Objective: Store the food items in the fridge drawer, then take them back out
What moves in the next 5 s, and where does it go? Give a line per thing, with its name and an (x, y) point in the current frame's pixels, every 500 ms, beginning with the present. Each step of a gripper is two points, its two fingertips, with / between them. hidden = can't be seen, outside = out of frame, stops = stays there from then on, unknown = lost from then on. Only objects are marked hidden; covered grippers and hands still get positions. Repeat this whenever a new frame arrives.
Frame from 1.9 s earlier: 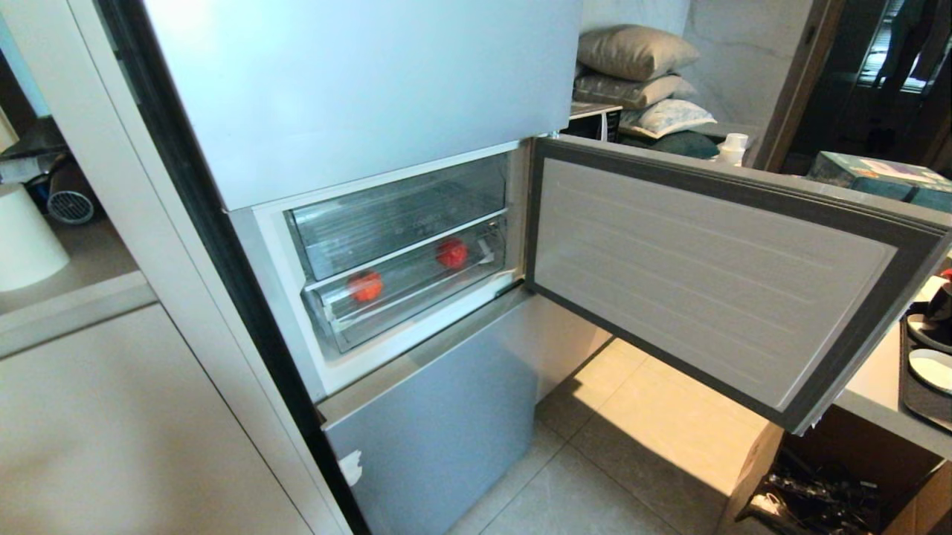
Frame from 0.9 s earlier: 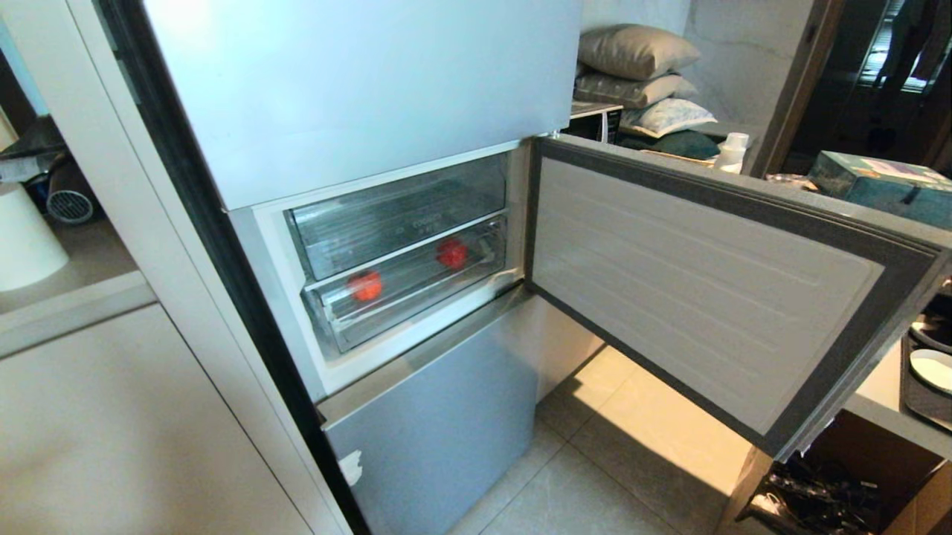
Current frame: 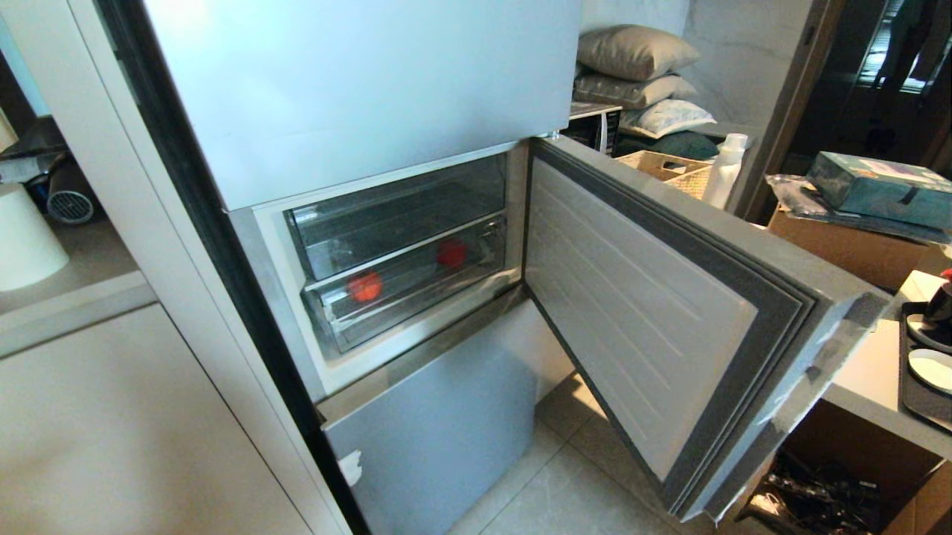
silver middle fridge door: (689, 312) (661, 322) (621, 325) (496, 313) (440, 298) (422, 283) (408, 270) stops
robot's right gripper: outside (793, 258)/(794, 259) (650, 269)/(651, 270) (537, 251)/(538, 251) (473, 235)/(473, 235) (448, 214)/(449, 215) (437, 233)/(438, 233) (474, 259)/(475, 259) (762, 343)/(763, 343) outside outside

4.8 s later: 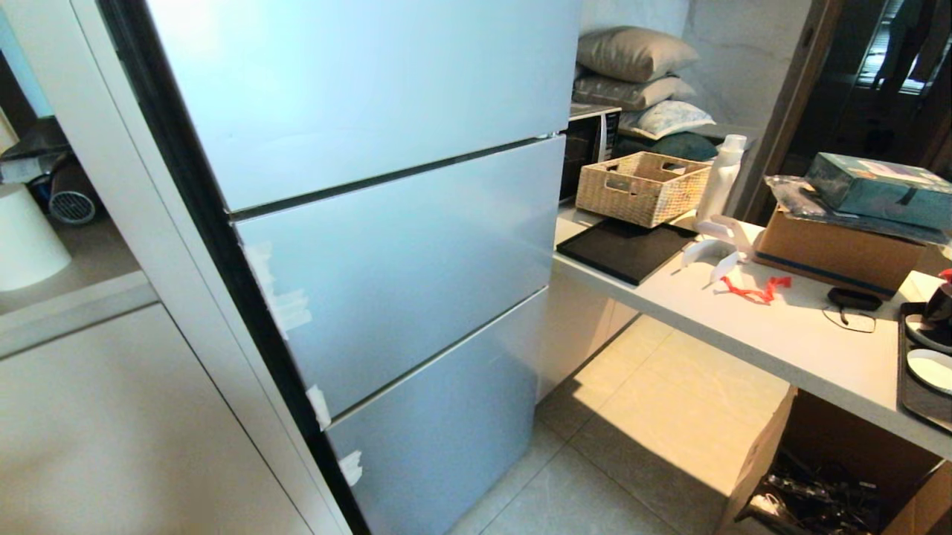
robot's left gripper: outside outside outside outside outside outside (30, 353)/(33, 352) (149, 300)/(151, 298) (208, 281)/(210, 279) (225, 270)/(226, 268) (242, 275)/(244, 273)

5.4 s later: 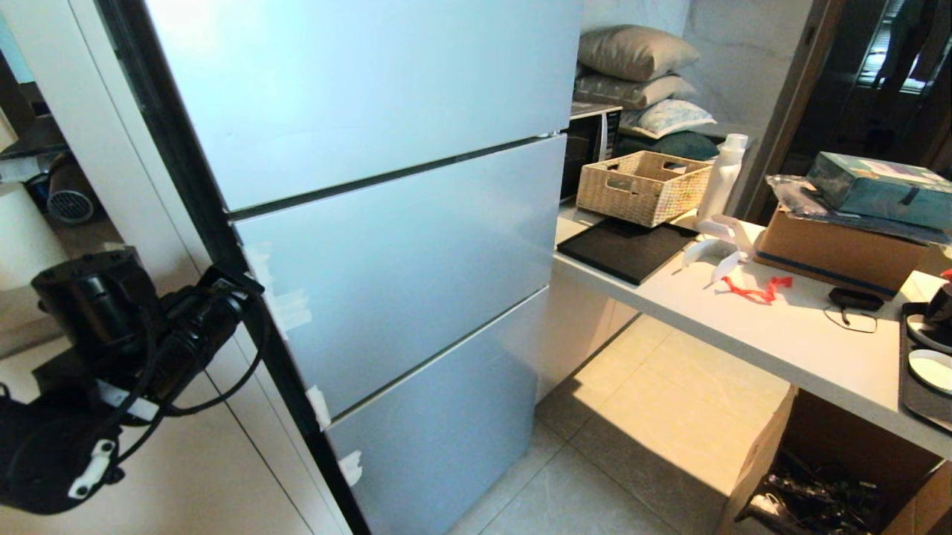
silver middle fridge door: (408, 270) (408, 270) (408, 270) (409, 271) (410, 272) (412, 273) (416, 280) (421, 288) (456, 305) (596, 330) (697, 301)
robot's left gripper: (250, 275)/(251, 273) (247, 283)/(248, 281) (232, 291)/(234, 289) (217, 278)/(218, 276) (244, 264)/(245, 262) (262, 270)/(263, 269) (262, 278)/(264, 276) (277, 298)/(278, 297) (259, 334)/(260, 333) (188, 329)/(189, 328) outside

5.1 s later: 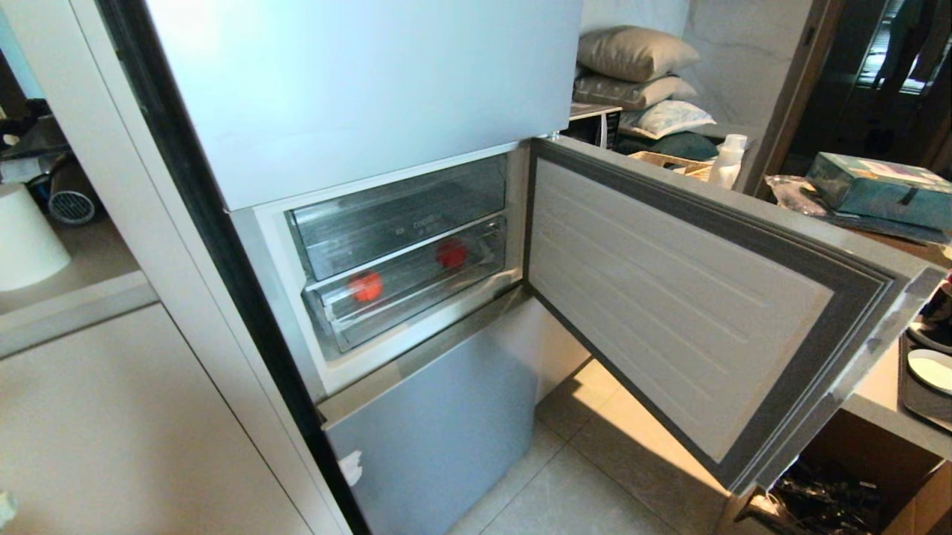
silver middle fridge door: (711, 297) (721, 274) (759, 280) (810, 300) (881, 323) (944, 392) hidden hidden hidden hidden hidden
clear plastic fridge drawer: (409, 282) (409, 282) (449, 281) (509, 279) (588, 281) (732, 308) (809, 320) (831, 310) (841, 291) (850, 272) (851, 270)
orange fruit: (366, 287) (366, 287) (403, 284) (459, 279) (530, 276) (651, 291) (716, 297) (735, 286) (743, 269) (751, 252) (751, 251)
red fruit: (452, 254) (452, 254) (490, 255) (546, 256) (621, 262) (765, 293) (846, 309) (871, 300) (883, 283) (895, 266) (895, 265)
robot's right gripper: outside outside outside outside outside outside outside outside outside outside (893, 383)/(949, 384)

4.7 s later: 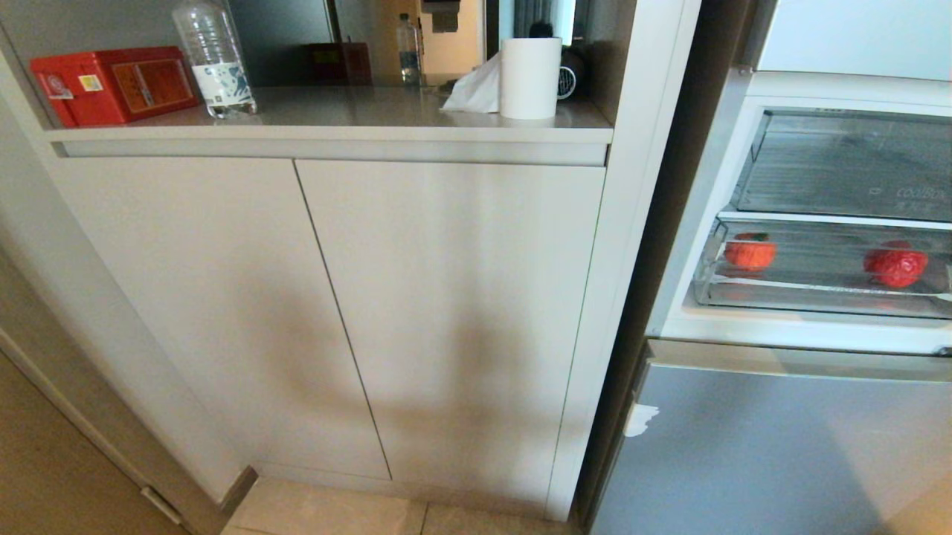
clear plastic fridge drawer: (851, 270) (851, 270) (851, 270) (851, 270) (851, 270) (851, 270) (851, 270) (853, 272) (867, 280) (887, 300) (900, 315)
orange fruit: (751, 251) (751, 251) (751, 251) (751, 251) (751, 251) (751, 251) (751, 251) (755, 252) (771, 268) (799, 294) (815, 312)
robot's right gripper: outside (820, 338)/(879, 339) (732, 270)/(793, 272) (714, 263)/(778, 266) (706, 252)/(770, 256) (702, 244)/(765, 249) (690, 242)/(731, 245) (701, 246)/(703, 246) (721, 261)/(722, 261) (761, 300)/(762, 300) (773, 330)/(812, 331)

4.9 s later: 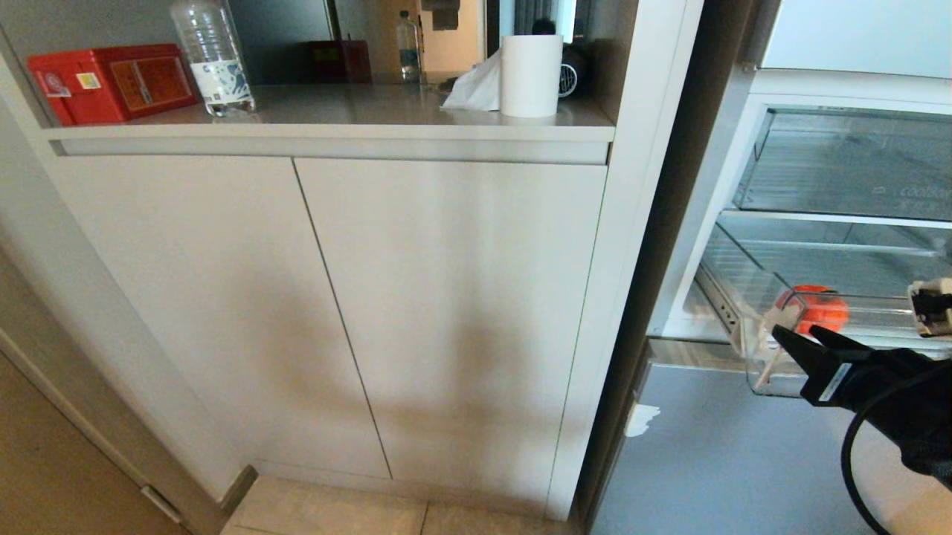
clear plastic fridge drawer: (900, 315) (900, 315) (900, 315) (904, 320) (912, 327) (919, 334) (927, 343) (933, 349) stops
orange fruit: (815, 312) (815, 312) (815, 312) (820, 318) (829, 327) (837, 337) (846, 347) (852, 355) stops
robot's right gripper: (772, 325)/(805, 326) (824, 356)/(893, 358) (913, 320)/outside (784, 254)/(876, 260) (775, 275)/(861, 282) (824, 308)/(924, 318) (851, 330)/outside (860, 327)/outside (810, 318)/(901, 328) (789, 331)/(873, 342) (784, 338)/(864, 349)

